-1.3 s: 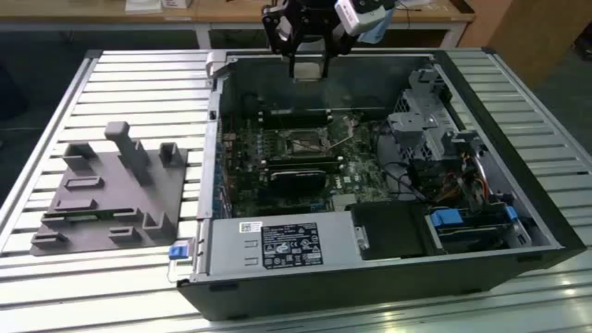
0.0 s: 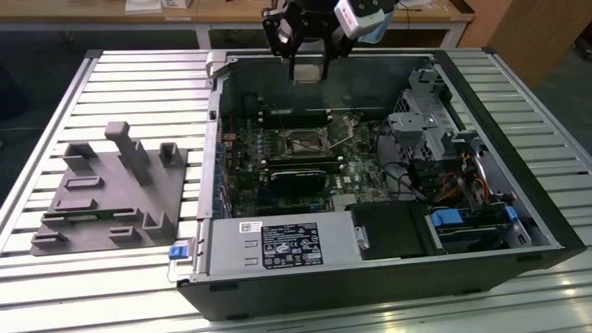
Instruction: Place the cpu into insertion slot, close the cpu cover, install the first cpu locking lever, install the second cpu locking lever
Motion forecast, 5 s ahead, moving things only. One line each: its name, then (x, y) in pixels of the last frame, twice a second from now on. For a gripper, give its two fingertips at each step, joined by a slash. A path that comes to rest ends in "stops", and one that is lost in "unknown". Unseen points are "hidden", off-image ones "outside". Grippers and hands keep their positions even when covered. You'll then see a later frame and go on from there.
square silver CPU: (307, 72) (307, 75) (307, 79) (306, 82) (306, 85) (306, 89) (305, 93) (305, 96) (305, 99) (305, 103) (305, 107)
gripper: (321, 86)/(294, 86) (321, 88)/(294, 89) (320, 91)/(294, 92) (320, 94)/(294, 95) (320, 97)/(294, 98) (319, 100)/(293, 101) (319, 104)/(293, 104) (318, 107)/(293, 107) (318, 110)/(293, 110) (317, 113)/(293, 114) (317, 116)/(293, 117)

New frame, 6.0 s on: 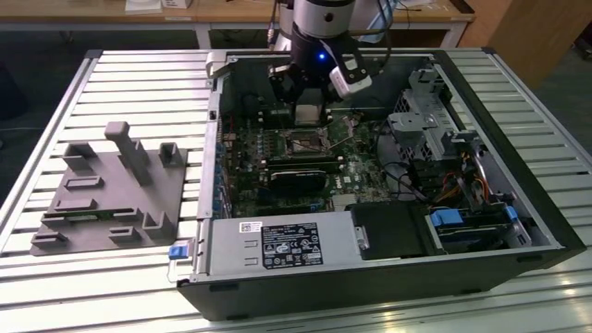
square silver CPU: (307, 115) (308, 118) (309, 120) (309, 121) (309, 123) (309, 124) stops
gripper: (319, 123)/(296, 123) (320, 126)/(297, 126) (320, 129)/(298, 130) (321, 131)/(298, 132) (321, 133)/(298, 134) (321, 133)/(298, 134) (321, 134)/(299, 134) stops

